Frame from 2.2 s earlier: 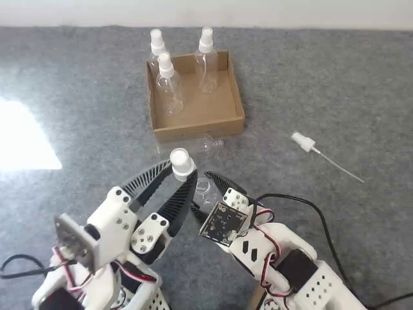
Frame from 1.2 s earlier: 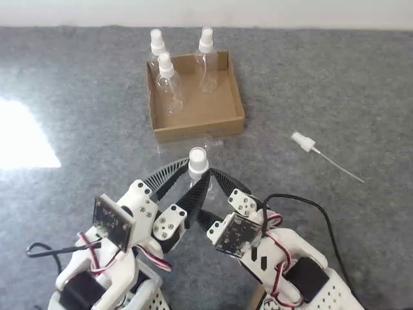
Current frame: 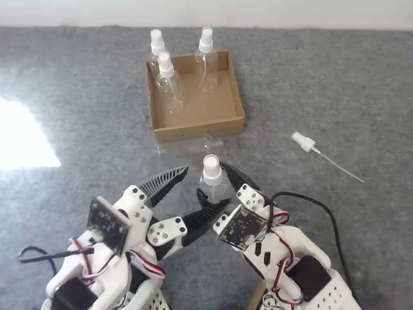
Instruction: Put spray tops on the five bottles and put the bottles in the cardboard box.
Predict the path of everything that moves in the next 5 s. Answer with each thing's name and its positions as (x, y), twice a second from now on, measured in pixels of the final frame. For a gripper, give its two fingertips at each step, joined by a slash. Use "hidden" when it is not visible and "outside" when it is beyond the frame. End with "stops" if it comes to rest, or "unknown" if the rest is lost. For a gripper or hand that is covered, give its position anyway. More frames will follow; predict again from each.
white spray top: (212, 171) (218, 168) (224, 164) (225, 145) (223, 116) (196, 89) (201, 56) (203, 56) (204, 55) (207, 55) (208, 55)
clear plastic bottle: (212, 191) (217, 188) (221, 186) (222, 168) (219, 141) (196, 116) (200, 85) (201, 84) (202, 83) hidden hidden
left gripper: (188, 166)/(231, 199) (148, 161)/(191, 176) (108, 156)/(151, 154) (89, 155)/(132, 145) (85, 157)/(127, 145) stops
right gripper: (197, 188)/(219, 161) (201, 184)/(226, 160) (206, 181)/(232, 158) (204, 164)/(234, 141) (198, 137)/(234, 114) (176, 110)/(206, 87) (182, 80)/(213, 66) (185, 80)/(214, 67) (188, 80)/(215, 68) (193, 78)/(218, 68) (194, 77)/(219, 68)

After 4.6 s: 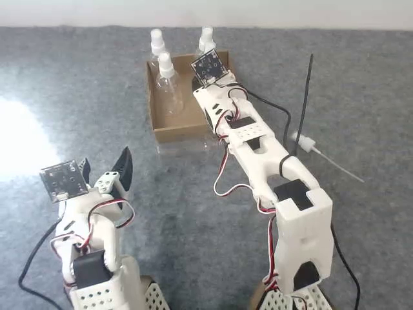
white spray top: (208, 55) (208, 55) (207, 55) (210, 54) (207, 52) (203, 56) (198, 61) (196, 63) (199, 61) stops
clear plastic bottle: hidden hidden hidden hidden (204, 81) (201, 85) (198, 89) stops
right gripper: (194, 77)/(219, 68) (194, 77)/(219, 68) (192, 77)/(218, 68) (193, 78)/(223, 65) (190, 81)/(219, 65) (187, 83)/(214, 65) (186, 93)/(214, 74) (185, 99)/(214, 80) (185, 99)/(215, 79) (187, 101)/(217, 82) (191, 106)/(220, 88)

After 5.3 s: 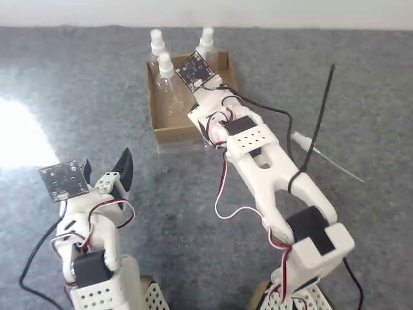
right gripper: (192, 105)/(221, 88) (197, 107)/(225, 90) (171, 123)/(201, 110) (176, 141)/(200, 126) (177, 155)/(195, 134) (183, 158)/(194, 136) (187, 160)/(196, 137) (189, 161)/(197, 138) stops

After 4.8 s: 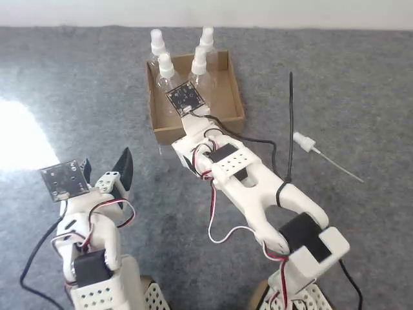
clear plastic bottle: (191, 148) (192, 149) (192, 149) (192, 149) (192, 149) (190, 155) (188, 166) (188, 177) (190, 181) (190, 183) (192, 184)
right gripper: (190, 161)/(200, 138) (192, 162)/(201, 139) (196, 163)/(205, 141) (196, 161)/(206, 140) (191, 157)/(204, 138) (188, 160)/(204, 143) (189, 167)/(206, 150) (186, 173)/(207, 157) (181, 182)/(204, 167) (179, 189)/(201, 175) (182, 188)/(203, 175)

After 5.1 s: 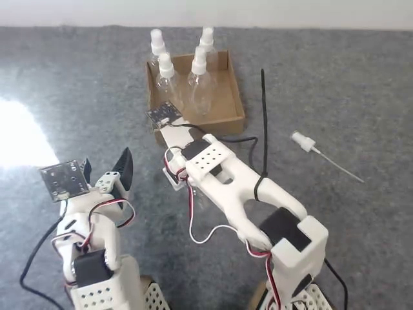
clear plastic bottle: (192, 185) (199, 182) (215, 184) (232, 186) (245, 188) (241, 193) (239, 197) (239, 197) (239, 197) (238, 199) (233, 203)
right gripper: (183, 187)/(203, 175) (192, 188)/(212, 175) (210, 192)/(220, 176) (228, 196)/(229, 178) (242, 199)/(237, 179) (240, 197)/(244, 178) (238, 197)/(248, 178) (240, 203)/(248, 179) (237, 215)/(239, 186) (234, 219)/(234, 189) (231, 218)/(234, 192)

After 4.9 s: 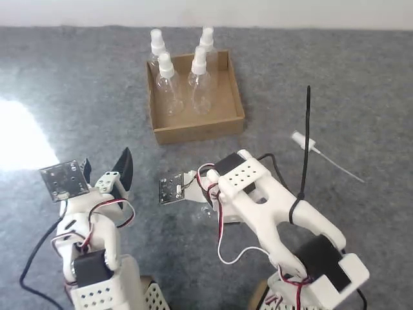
clear plastic bottle: (234, 203) (230, 203) (241, 203) (245, 206) (249, 210) (250, 209) (251, 208) (257, 208) hidden hidden hidden
right gripper: (232, 218)/(232, 191) (226, 218)/(239, 193) (238, 222)/(248, 192) (234, 221)/(245, 193) (230, 220)/(241, 194) (230, 223)/(243, 191) (230, 225)/(245, 189) (230, 223)/(252, 187) (250, 208)/(268, 189) (287, 213)/(307, 196) (316, 184)/(342, 178)

